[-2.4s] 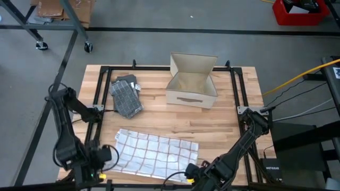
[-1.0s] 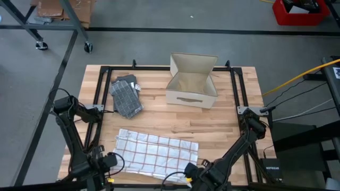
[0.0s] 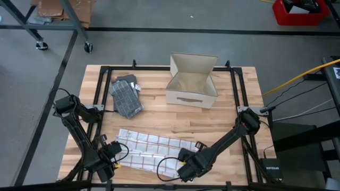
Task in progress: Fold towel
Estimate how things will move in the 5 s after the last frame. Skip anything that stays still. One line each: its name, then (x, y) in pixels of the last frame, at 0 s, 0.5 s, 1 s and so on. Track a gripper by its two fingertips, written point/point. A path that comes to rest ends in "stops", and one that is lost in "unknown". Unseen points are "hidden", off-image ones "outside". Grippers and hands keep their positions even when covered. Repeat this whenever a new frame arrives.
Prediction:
robot's left gripper: (112, 150)/(112, 150) (113, 139)/(115, 144) (115, 128)/(119, 132) (118, 125)/(121, 130) (120, 132)/(121, 137) (120, 132)/(121, 138) (120, 135)/(119, 140) (120, 143)/(118, 149) (117, 143)/(115, 148) (117, 142)/(116, 145) (118, 142)/(118, 142)
robot's right gripper: (192, 161)/(192, 161) (194, 159)/(195, 156) (197, 154)/(200, 148) (192, 156)/(196, 149) (193, 165)/(194, 158) (192, 166)/(193, 159) (191, 166)/(192, 159) (191, 166)/(192, 159) (189, 167)/(190, 160) (189, 166)/(190, 159) (189, 161)/(189, 161)

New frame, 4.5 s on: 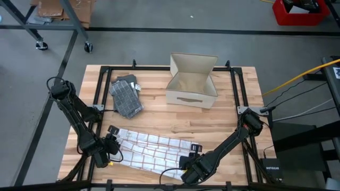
robot's left gripper: (117, 142)/(116, 144) (118, 142)/(118, 142) (118, 144)/(118, 144) (118, 139)/(118, 139) (121, 136)/(121, 136) (121, 134)/(121, 134) (121, 128)/(121, 128) (119, 126)/(119, 126) (117, 125)/(120, 129) (121, 150)/(122, 153) (119, 154)/(119, 155)
robot's right gripper: (189, 165)/(190, 159) (189, 161)/(189, 161) (190, 163)/(190, 163) (193, 159)/(193, 159) (196, 155)/(196, 155) (198, 152)/(201, 149) (197, 153)/(201, 149) (191, 158)/(194, 154) (190, 159)/(193, 155) (190, 163)/(192, 159) (190, 166)/(192, 162)

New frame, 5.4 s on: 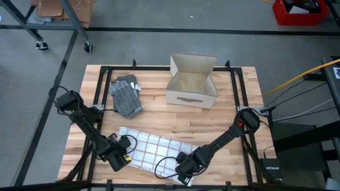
white checked towel: (155, 154) (167, 152) (173, 139) (170, 132) stops
robot's left gripper: (125, 150)/(125, 150) (143, 135)/(143, 135) (154, 112)/(154, 113) (152, 102)/(152, 102) (146, 120)/(146, 121) (154, 136)/(153, 141) (161, 152)/(159, 157) (164, 154)/(162, 159) (169, 150)/(168, 155) (168, 147)/(167, 152) (168, 146)/(168, 151)
robot's right gripper: (187, 174)/(189, 170) (185, 185)/(188, 182) (177, 176)/(181, 175) (164, 158)/(168, 157) (168, 171)/(170, 166) (191, 165)/(192, 160) (199, 165)/(198, 160) (205, 159)/(203, 154) (218, 155)/(217, 149) (218, 143)/(218, 138) (214, 147)/(214, 142)

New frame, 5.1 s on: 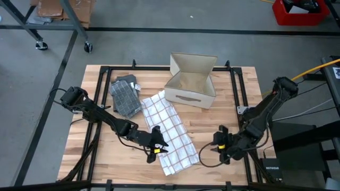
white checked towel: (169, 132) (169, 132) (169, 132) (169, 132) (168, 132) (164, 132) stops
robot's left gripper: (168, 146)/(168, 151) (165, 148)/(164, 153) (159, 146)/(156, 152) (163, 146)/(160, 151) (164, 147)/(161, 152) (154, 144)/(150, 148) (153, 150)/(150, 155) (152, 167)/(148, 172) (156, 165)/(152, 170) (154, 166)/(150, 170) (151, 169)/(146, 174)
robot's right gripper: (211, 150)/(212, 145) (204, 161)/(204, 157) (198, 159)/(198, 154) (186, 150)/(186, 146) (182, 146)/(183, 142) (184, 148)/(184, 144) (189, 156)/(187, 152) (193, 163)/(190, 160) (188, 166)/(185, 162) (183, 167)/(180, 163) (183, 166)/(181, 163)

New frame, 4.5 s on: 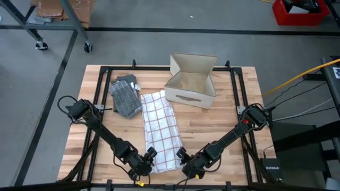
white checked towel: (162, 133) (162, 133) (162, 133) (162, 133) (160, 138) (160, 144) (160, 143) (160, 140) (160, 136) (159, 132) (159, 132)
robot's left gripper: (154, 166)/(150, 170) (151, 169)/(146, 174) (152, 164)/(148, 169) (154, 161)/(151, 166) (154, 175)/(154, 175) (154, 182)/(154, 182) (154, 181)/(154, 181) (155, 170)/(155, 170) (149, 158)/(149, 158) (145, 144)/(145, 144) (141, 137)/(145, 139)
robot's right gripper: (183, 167)/(180, 163) (183, 166)/(181, 163) (183, 167)/(180, 163) (182, 167)/(180, 163) (180, 170)/(179, 169) (180, 173)/(180, 173) (181, 170)/(181, 170) (174, 157)/(174, 157) (168, 143)/(168, 143) (168, 137)/(168, 137) (168, 137)/(168, 133)

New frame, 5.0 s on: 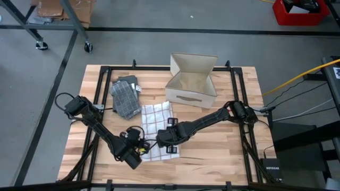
white checked towel: (159, 132) (159, 132) (159, 132) (159, 132) (159, 132) (159, 132) (159, 132) (160, 131) (159, 132) (158, 142) (156, 154)
robot's left gripper: (141, 137)/(145, 139) (131, 125)/(137, 127) (137, 129)/(140, 133) (145, 148)/(145, 154) (145, 157)/(145, 165) (148, 157)/(147, 165) (148, 156)/(147, 163) (149, 154)/(150, 159) (148, 157)/(148, 160) (145, 166)/(145, 167) outside
robot's right gripper: (168, 137)/(168, 133) (168, 132)/(168, 125) (175, 142)/(173, 136) (177, 154)/(177, 148) (177, 163)/(175, 157) (177, 162)/(174, 157) (177, 161)/(175, 155) (175, 157)/(173, 151) (175, 155)/(175, 154) (178, 170)/(178, 169) (176, 185)/(176, 185)

